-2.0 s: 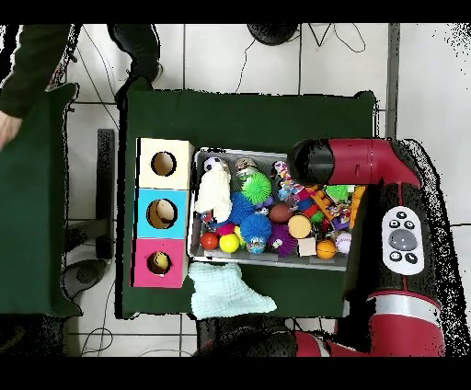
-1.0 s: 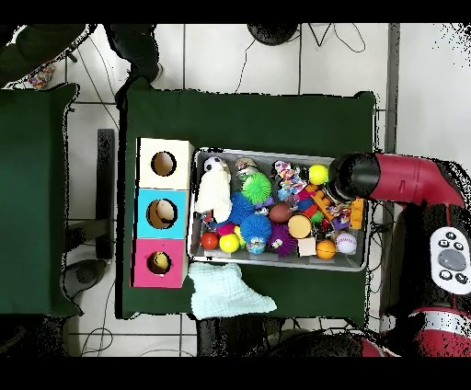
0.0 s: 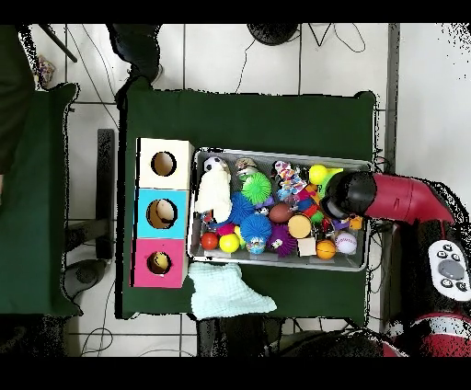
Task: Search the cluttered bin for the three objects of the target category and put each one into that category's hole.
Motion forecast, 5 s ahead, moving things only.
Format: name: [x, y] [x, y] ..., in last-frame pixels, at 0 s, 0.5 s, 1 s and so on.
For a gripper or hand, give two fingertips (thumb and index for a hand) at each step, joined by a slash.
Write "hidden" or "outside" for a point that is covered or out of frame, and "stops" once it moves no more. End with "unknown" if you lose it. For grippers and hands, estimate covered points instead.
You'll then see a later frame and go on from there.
green spiky ball: [333, 185] [332, 185] [330, 180] [323, 178] [313, 179] hidden hidden hidden hidden hidden hidden
multicoloured patterned beanbag: [290, 178] [290, 178] [288, 178] [284, 177] [279, 177] [273, 177] [259, 187] [252, 196] [249, 198] [243, 198] [242, 198]
yellow tennis ball: [318, 174] [318, 174] [316, 174] [311, 174] [308, 173] hidden [304, 174] stops
gripper: [342, 194]/[352, 204] [337, 194]/[347, 204] [330, 174]/[339, 184] [327, 168]/[330, 171] [321, 170]/[321, 170] [309, 176]/[309, 176] [278, 192]/[278, 192] [269, 208]/[269, 208] [260, 213]/[260, 213] [253, 207]/[257, 212] [256, 205]/[265, 215]

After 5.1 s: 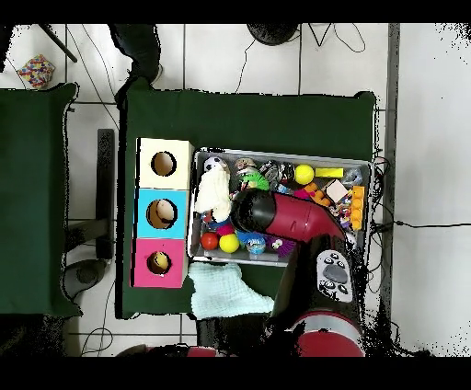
gripper: [257, 203]/[267, 214] [282, 189]/[292, 199] [310, 176]/[321, 186] [333, 176]/[343, 186] [328, 183]/[338, 193] [328, 183]/[338, 192] [329, 178]/[340, 187] [319, 170]/[328, 180] [302, 170]/[310, 180] [300, 171]/[309, 181] [305, 167]/[313, 177]

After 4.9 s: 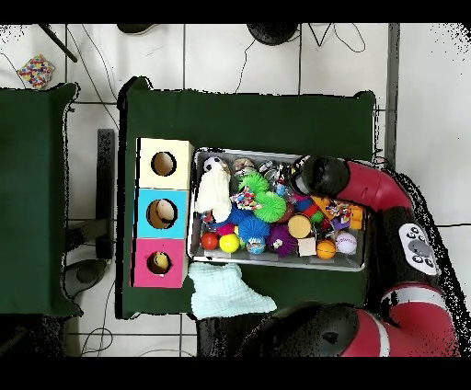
gripper: [303, 167]/[311, 178] [314, 168]/[321, 179] [314, 169]/[321, 179] [308, 169]/[316, 180] [288, 179]/[300, 187] [295, 176]/[307, 185] [329, 145]/[341, 154] [352, 161]/[363, 171] [366, 182]/[376, 193] [360, 193]/[369, 203] [339, 197]/[349, 208]

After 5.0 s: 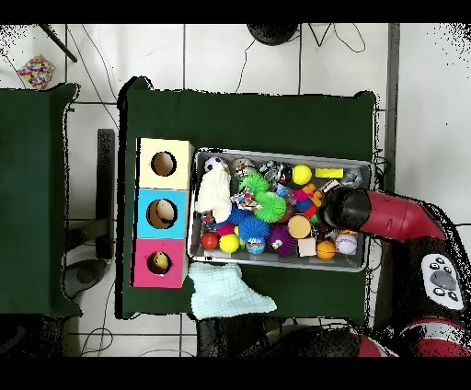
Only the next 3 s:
pink plastic cup: hidden hidden [7, 137] [12, 127] stops
blue plastic cup: hidden hidden [9, 146] [13, 185] stops
human hand: outside outside [16, 135]/[30, 144] [22, 122]/[33, 130] [32, 53]/[43, 59] outside outside
gripper: [333, 198]/[343, 208] [313, 205]/[322, 215] [301, 211]/[309, 222] [296, 215]/[305, 226] [303, 219]/[312, 230] [313, 218]/[322, 229] [317, 218]/[326, 229]

